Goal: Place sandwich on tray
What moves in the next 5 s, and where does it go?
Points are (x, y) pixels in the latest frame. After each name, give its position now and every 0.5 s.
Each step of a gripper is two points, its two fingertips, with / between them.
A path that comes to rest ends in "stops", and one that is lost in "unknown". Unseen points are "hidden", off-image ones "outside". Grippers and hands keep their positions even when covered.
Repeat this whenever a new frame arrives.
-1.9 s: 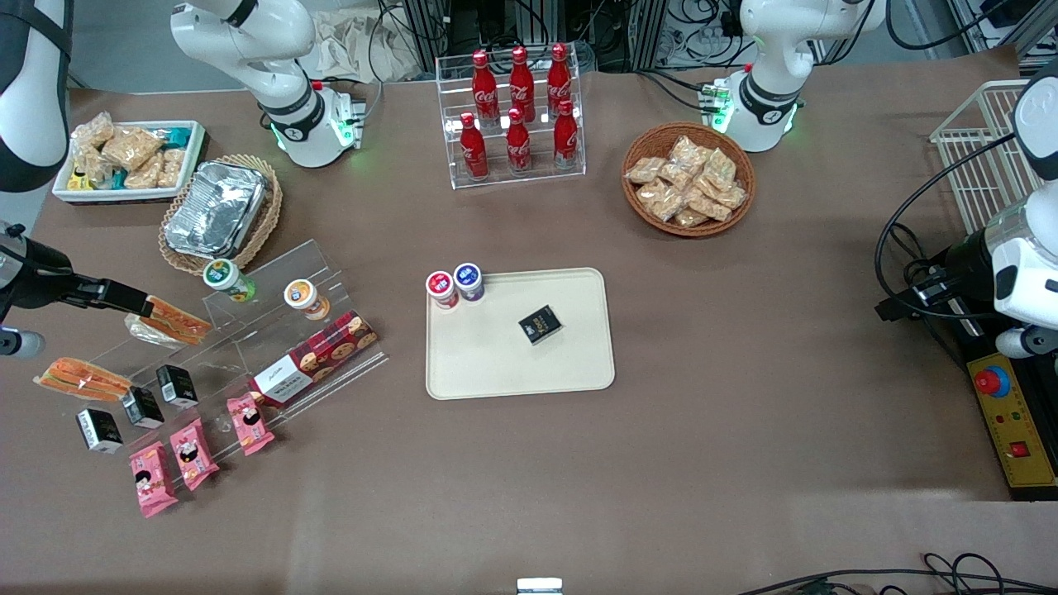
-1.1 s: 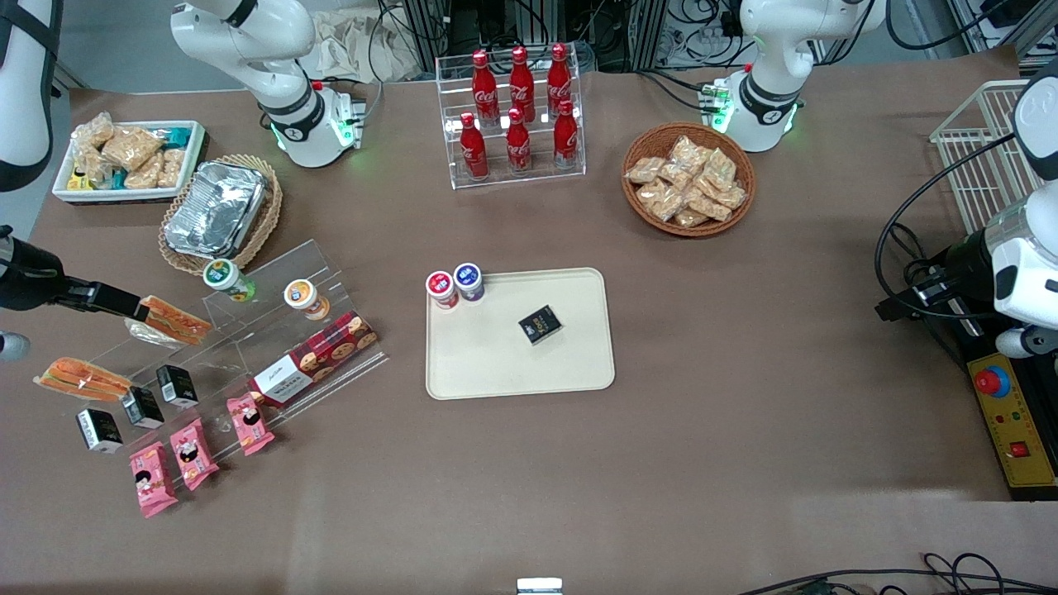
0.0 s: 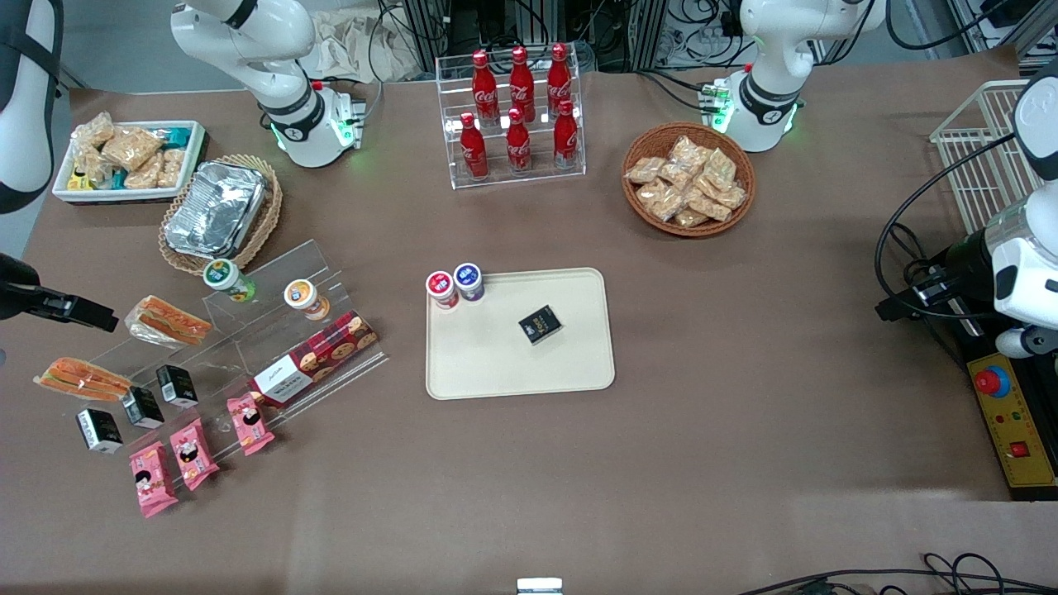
gripper: (57, 313)/(115, 326) (54, 307)/(101, 335) (41, 296)/(81, 331) (2, 309)/(6, 361) (30, 324)/(1, 375) (56, 337)/(25, 385) (62, 344)/(29, 392) (83, 362)/(57, 399) (81, 381)/(71, 393) (57, 383)/(51, 394) (76, 351)/(76, 361)

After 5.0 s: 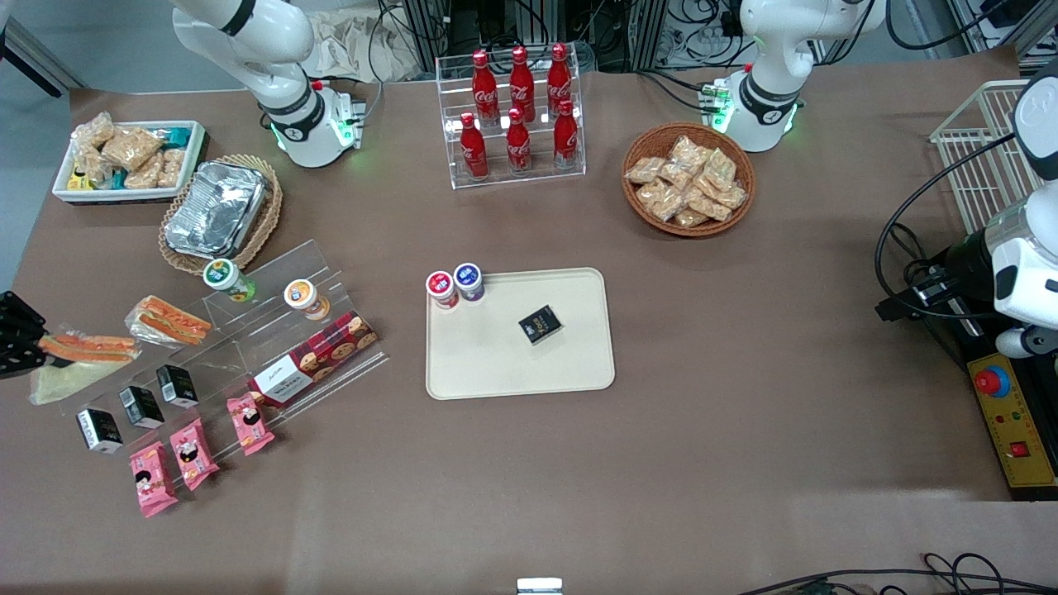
wrapped sandwich: (81, 362) (125, 364) (169, 366) (230, 368) (340, 369) (450, 361) (501, 344) (505, 347) (502, 354) stops
gripper: (72, 353)/(72, 363) (134, 332)/(140, 340) (162, 330)/(170, 335) (212, 336)/(223, 337) (322, 345)/(331, 339) (416, 349)/(421, 340) (484, 334)/(486, 326) (492, 346)/(493, 339) (491, 359)/(499, 334) (432, 382)/(457, 339) (325, 401)/(369, 358)

